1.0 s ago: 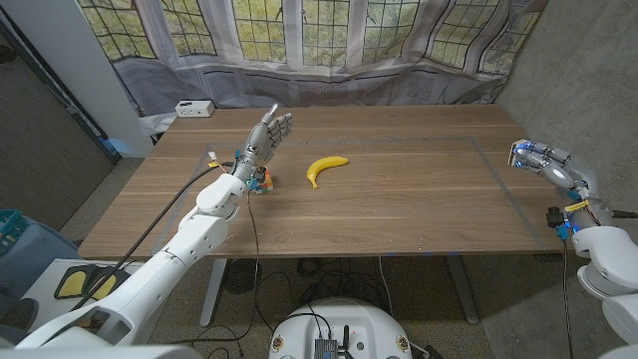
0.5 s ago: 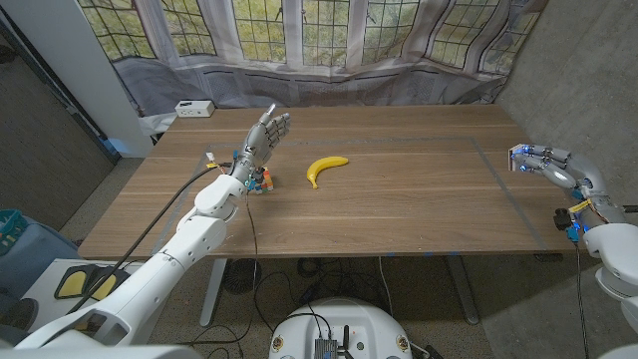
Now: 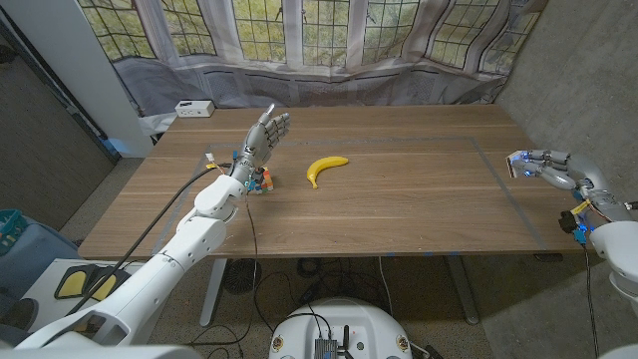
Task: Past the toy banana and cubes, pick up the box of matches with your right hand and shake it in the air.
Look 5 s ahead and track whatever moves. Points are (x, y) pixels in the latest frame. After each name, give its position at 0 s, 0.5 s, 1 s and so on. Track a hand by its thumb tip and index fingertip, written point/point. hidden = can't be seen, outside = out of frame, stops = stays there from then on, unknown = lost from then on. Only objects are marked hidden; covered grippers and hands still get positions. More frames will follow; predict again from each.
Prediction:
small white matchbox: (517, 165) (515, 172) (513, 180) (512, 188) (513, 195) (515, 199) (511, 204) (501, 210) (492, 216) stops
right robot hand: (521, 167)/(515, 157) (521, 173)/(515, 164) (521, 179)/(514, 172) (520, 186)/(513, 179) (521, 192)/(513, 185) (521, 196)/(514, 190) (518, 201)/(511, 194) (513, 206)/(509, 200) (512, 209)/(505, 205) (510, 209)/(505, 204) (507, 205)/(509, 194)

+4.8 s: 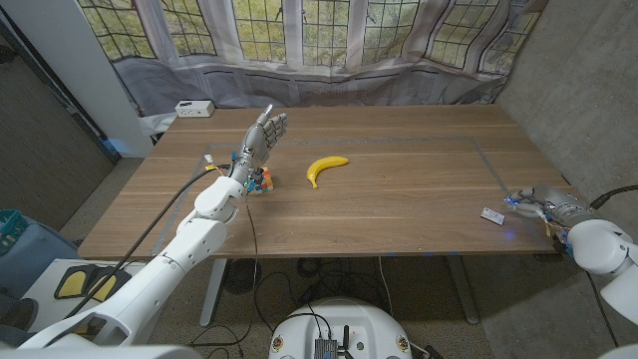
right robot hand: (508, 206)/(505, 198) (505, 203)/(515, 188) (499, 196)/(512, 179) (489, 182)/(504, 166) (473, 166)/(492, 151) (459, 153)/(477, 140) (445, 142)/(461, 131) (433, 134)/(446, 125) (421, 128)/(433, 120) (409, 122)/(419, 115) (407, 122)/(412, 116)

